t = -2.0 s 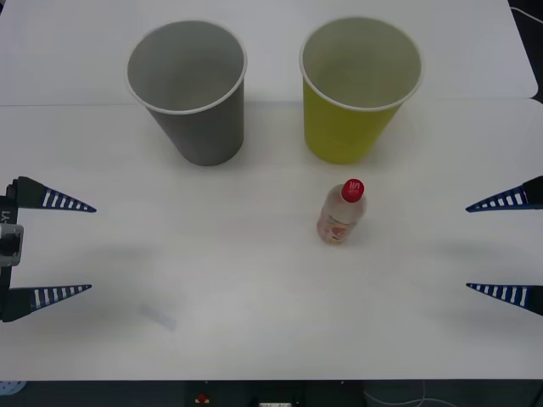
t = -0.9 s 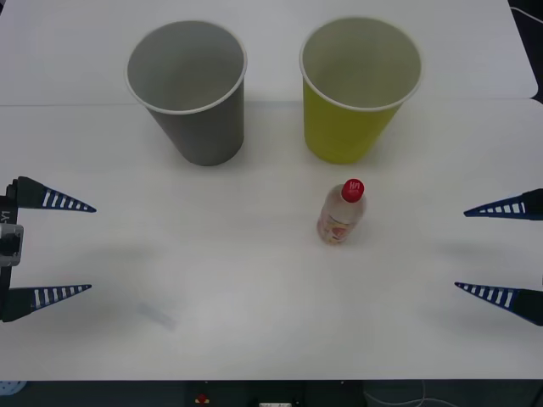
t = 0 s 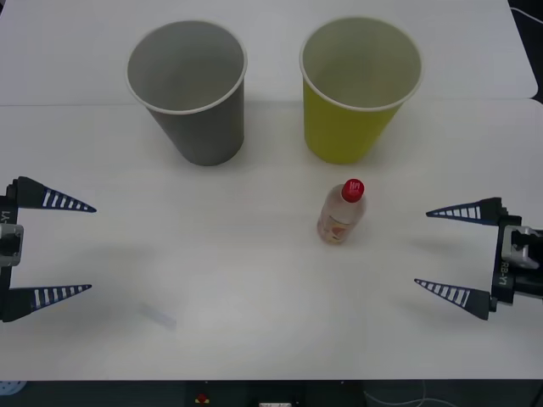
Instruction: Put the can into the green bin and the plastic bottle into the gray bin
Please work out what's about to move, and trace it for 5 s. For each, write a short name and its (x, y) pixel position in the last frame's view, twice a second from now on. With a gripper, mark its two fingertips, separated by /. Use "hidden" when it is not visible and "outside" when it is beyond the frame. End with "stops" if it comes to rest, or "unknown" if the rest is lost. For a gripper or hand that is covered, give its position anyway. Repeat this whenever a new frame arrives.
clear plastic bottle with red cap: (342, 213) (342, 213) (342, 213) (342, 213) (342, 213) (342, 213) (347, 212) (358, 211) (359, 200) (359, 173) (330, 120)
robot's right gripper: (417, 282)/(426, 221) (394, 269)/(405, 214) (365, 250)/(381, 202) (335, 241)/(353, 196) (318, 238)/(336, 197) (325, 223)/(329, 213) (328, 225)/(331, 214) (341, 226)/(344, 215) (341, 220)/(346, 210) (343, 196)/(350, 187) (343, 153)/(349, 142)

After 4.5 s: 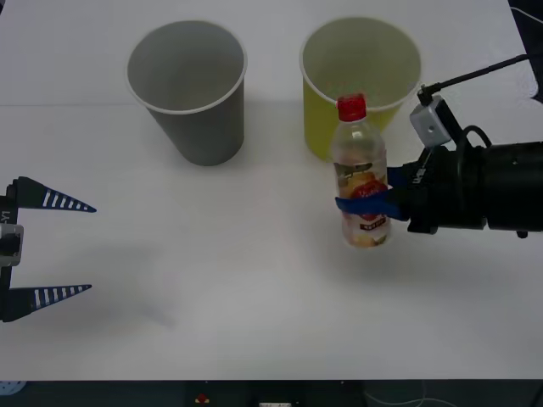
clear plastic bottle with red cap: (361, 176) (332, 123) (304, 70) (240, 41) (183, 25) (181, 53) (190, 100) stops
robot's right gripper: (342, 198)/(349, 189) (344, 157)/(350, 146) (294, 92)/(302, 84) (216, 41)/(227, 34) (171, 34)/(183, 27) (159, 41)/(181, 26) (139, 52)/(187, 15) (180, 17)/outside (271, 63)/(298, 15) (344, 161)/(363, 97) (405, 246)/(410, 173)

